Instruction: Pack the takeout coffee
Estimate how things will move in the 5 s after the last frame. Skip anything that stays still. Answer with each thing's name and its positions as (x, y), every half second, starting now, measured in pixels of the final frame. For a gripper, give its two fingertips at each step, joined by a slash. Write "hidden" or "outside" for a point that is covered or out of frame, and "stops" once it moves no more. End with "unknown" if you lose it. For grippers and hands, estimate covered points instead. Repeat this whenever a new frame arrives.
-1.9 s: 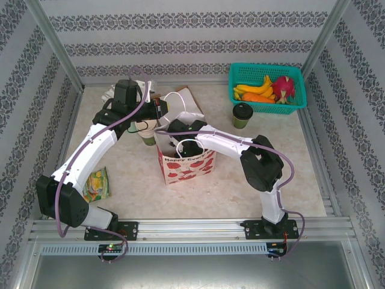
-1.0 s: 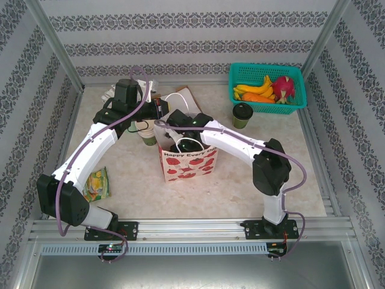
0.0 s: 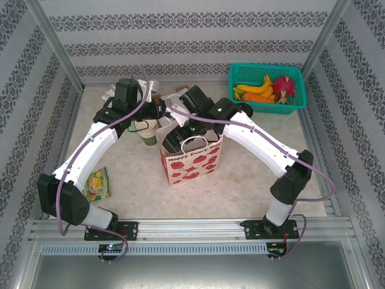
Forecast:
red and white paper bag: (190, 150) (191, 150) (191, 151) (191, 151) (195, 153) (201, 157) (205, 148) (205, 144) (197, 144) stops
brown cardboard cup carrier: hidden hidden hidden hidden hidden (203, 170) hidden (204, 157) (197, 158) stops
robot's left gripper: (170, 107)/(170, 107) (170, 107)/(170, 107) (170, 107)/(170, 107) (171, 107)/(171, 107) (174, 106)/(174, 106) (167, 103)/(181, 103) (160, 103)/(177, 101) (158, 103)/(176, 99) (153, 107)/(171, 102) (149, 109)/(168, 103) (148, 109)/(167, 102)
robot's right gripper: (167, 146)/(182, 133) (183, 126)/(195, 108) (193, 126)/(196, 109) (191, 126)/(191, 117) (192, 126)/(192, 125) (209, 138)/(210, 137) (225, 136)/(225, 136) (220, 136)/(220, 136) (210, 134)/(210, 134) stops

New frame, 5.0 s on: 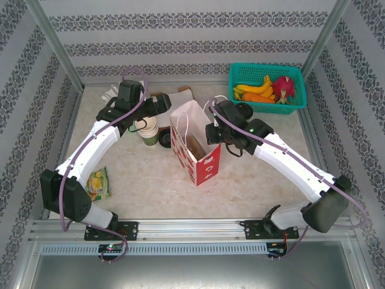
robot's left gripper: (148, 109)/(167, 102) (148, 108)/(168, 101) (151, 108)/(170, 102) (153, 103)/(172, 99) (150, 103)/(170, 100) (146, 106)/(166, 100) (141, 103)/(162, 97) (139, 103)/(160, 96) (138, 104)/(158, 96) (136, 106)/(157, 98) (137, 107)/(157, 100)
robot's right gripper: (209, 132)/(211, 131) (208, 129)/(210, 128) (209, 128)/(212, 127) (207, 124)/(213, 122) (208, 117)/(231, 110) (239, 111)/(264, 110) (261, 113)/(285, 120) (252, 114)/(272, 123) (239, 111)/(257, 115) (235, 111)/(253, 114) (237, 111)/(251, 114)

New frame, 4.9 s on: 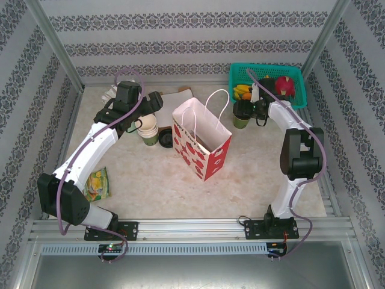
red and white paper bag: (201, 138) (201, 138) (201, 138) (201, 138) (200, 138) (197, 135) (200, 137) (199, 145) (182, 154) (186, 152) (191, 150)
green coffee cup with black lid: (242, 116) (244, 127) (242, 143) (241, 152) (242, 154) (244, 155) stops
brown cardboard cup carrier: (199, 152) (199, 152) (199, 152) (199, 152) (199, 152) (199, 149) (199, 151) (196, 155) (183, 165) (187, 163) (191, 161)
robot's left gripper: (136, 107)/(157, 100) (140, 107)/(161, 100) (146, 111)/(166, 104) (158, 119)/(178, 114) (168, 116)/(176, 115) (171, 113)/(171, 113) (173, 115)/(174, 115) (171, 122)/(171, 122) (172, 123)/(172, 123) (169, 122)/(169, 122) (167, 122)/(171, 122)
robot's right gripper: (237, 111)/(251, 114) (239, 123)/(254, 127) (236, 140)/(252, 144) (234, 148)/(251, 152) (236, 150)/(254, 154) stops

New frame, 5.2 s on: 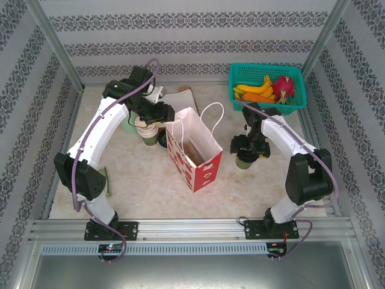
green coffee cup with black lid: (246, 156) (246, 156) (246, 156) (244, 156) (250, 153) (249, 148) (246, 140) (231, 124) (207, 131) (205, 137) (204, 144)
robot's left gripper: (163, 122)/(173, 120) (150, 117)/(170, 114) (146, 114)/(167, 111) (147, 116)/(167, 112) (153, 110)/(170, 110) (177, 108)/(188, 116) (183, 114)/(183, 114) (182, 118)/(182, 118) stops
robot's right gripper: (236, 154)/(258, 157) (238, 155)/(260, 157) (237, 155)/(259, 157) (236, 155)/(255, 157) (241, 152)/(261, 152) (246, 155)/(268, 153) (238, 141)/(260, 140) (224, 126)/(246, 122) (195, 136)/(215, 128) (187, 152)/(207, 146) (192, 151)/(212, 147)

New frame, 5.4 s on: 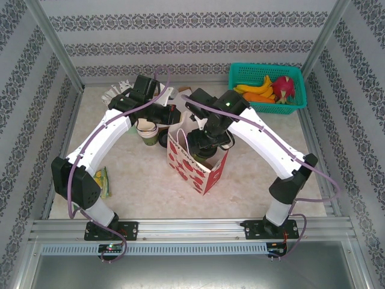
green coffee cup with black lid: (203, 149) (202, 152) (203, 152) (205, 157) (203, 159) stops
robot's right gripper: (194, 151)/(214, 145) (192, 154)/(211, 146) (194, 156)/(212, 147) (196, 163)/(214, 153) (195, 165)/(212, 155) (202, 170)/(218, 160) (199, 171)/(216, 162) stops

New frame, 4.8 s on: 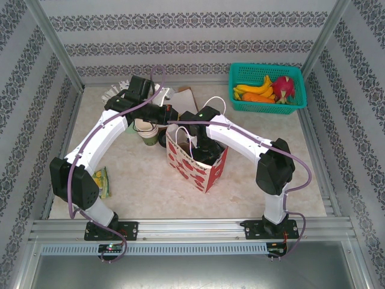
robot's right gripper: (199, 169)/(216, 160) (197, 168)/(213, 159) (196, 165)/(212, 156) (195, 161)/(211, 153) (195, 161)/(211, 153) (195, 162)/(211, 153) (195, 162)/(211, 153) (195, 162)/(212, 154) (196, 162)/(212, 154) stops

